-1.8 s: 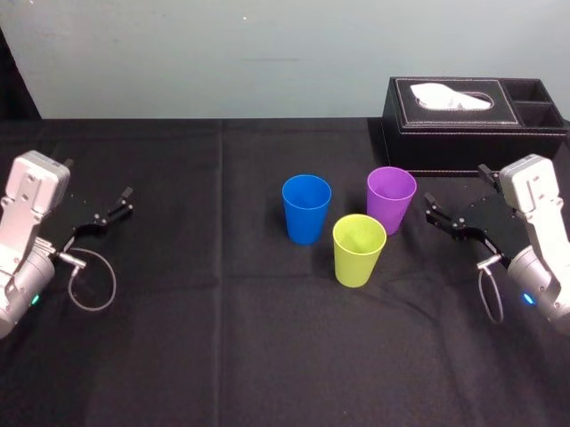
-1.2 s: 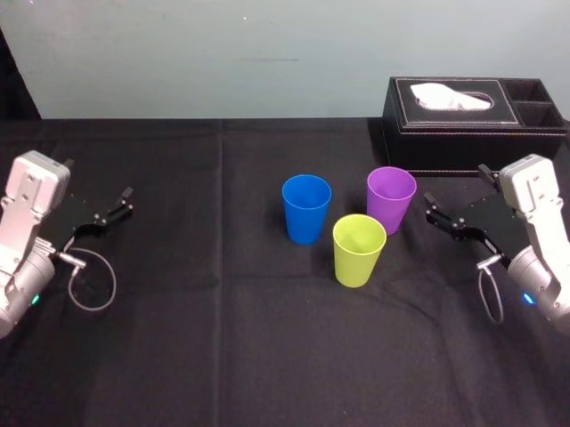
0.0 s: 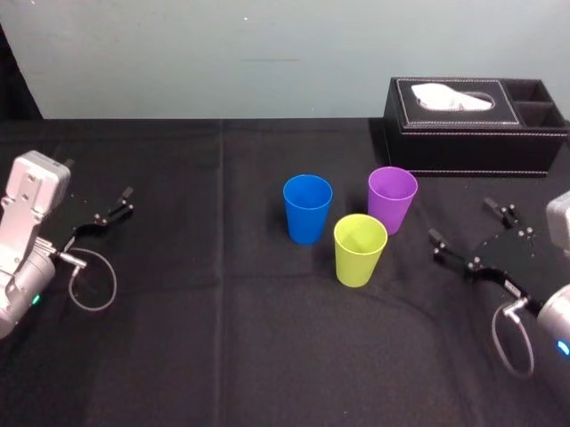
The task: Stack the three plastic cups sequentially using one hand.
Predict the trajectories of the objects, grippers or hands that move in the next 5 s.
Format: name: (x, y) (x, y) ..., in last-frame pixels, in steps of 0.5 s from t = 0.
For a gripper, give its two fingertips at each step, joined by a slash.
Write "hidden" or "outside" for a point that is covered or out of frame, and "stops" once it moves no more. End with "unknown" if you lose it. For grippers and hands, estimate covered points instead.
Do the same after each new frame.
lime green plastic cup: (358, 249) (358, 249) (358, 249) (358, 249) (358, 249) (358, 249) (361, 247) (360, 230) (334, 179) (312, 153) (300, 149)
robot's right gripper: (431, 232)/(481, 205) (401, 288)/(445, 258) (368, 292)/(412, 261) (353, 278)/(397, 250) (337, 264)/(382, 238) (333, 258)/(379, 234) (338, 255)/(373, 236) (336, 237)/(370, 218) (312, 178)/(347, 157) (284, 161)/(319, 140) (277, 160)/(311, 140)

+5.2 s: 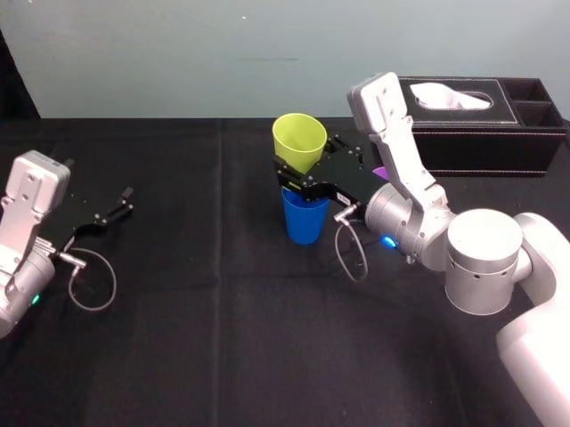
lime green plastic cup: (298, 149) (304, 151) (306, 158) (307, 158) (308, 161) (309, 165) (307, 177) (306, 190) (306, 201) stops
robot's right gripper: (277, 159)/(311, 139) (283, 162)/(316, 143) (285, 172)/(318, 153) (284, 168)/(318, 149) (289, 171)/(323, 151) (287, 177)/(320, 156) (286, 185)/(318, 165) (282, 188)/(325, 161) (292, 184)/(337, 155) (346, 202)/(392, 173) (376, 237)/(421, 213)

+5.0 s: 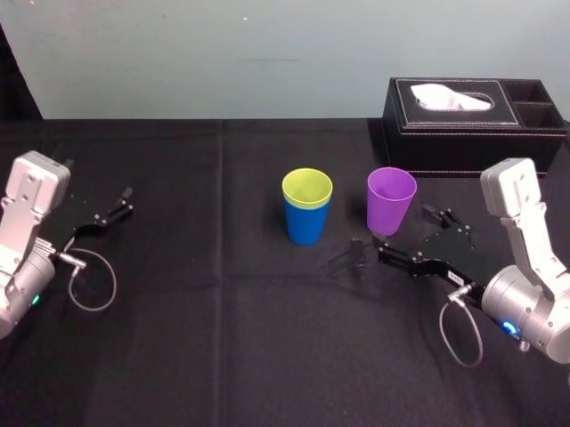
purple plastic cup: (389, 199) (389, 199) (389, 199) (389, 199) (389, 199) (386, 190) (380, 168) (373, 146) (355, 134) (325, 139) (315, 154)
robot's right gripper: (376, 237)/(421, 213) (380, 240)/(427, 219) (376, 230)/(423, 214) (372, 215)/(419, 202) (368, 210)/(415, 197) (370, 209)/(412, 198) (374, 207)/(406, 198) (365, 172)/(399, 160) (335, 142)/(369, 128) (308, 156)/(341, 140) (299, 169)/(331, 153)

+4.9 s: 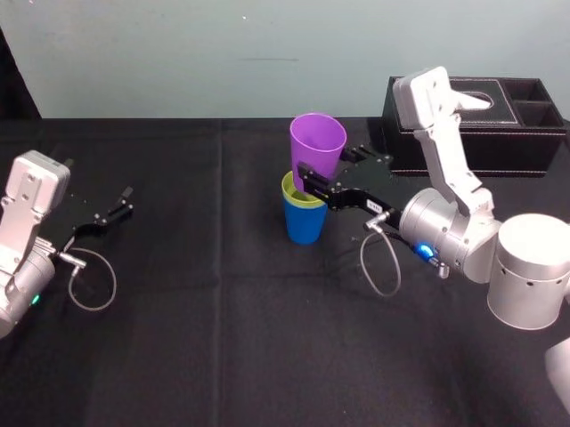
purple plastic cup: (316, 152) (310, 164) (311, 170) (309, 185) (306, 195) stops
robot's right gripper: (300, 167)/(333, 151) (296, 177)/(328, 161) (298, 185)/(329, 170) (297, 186)/(331, 169) (291, 189)/(338, 166) (348, 157)/(398, 144) (396, 184)/(448, 175) (397, 193)/(449, 183) stops

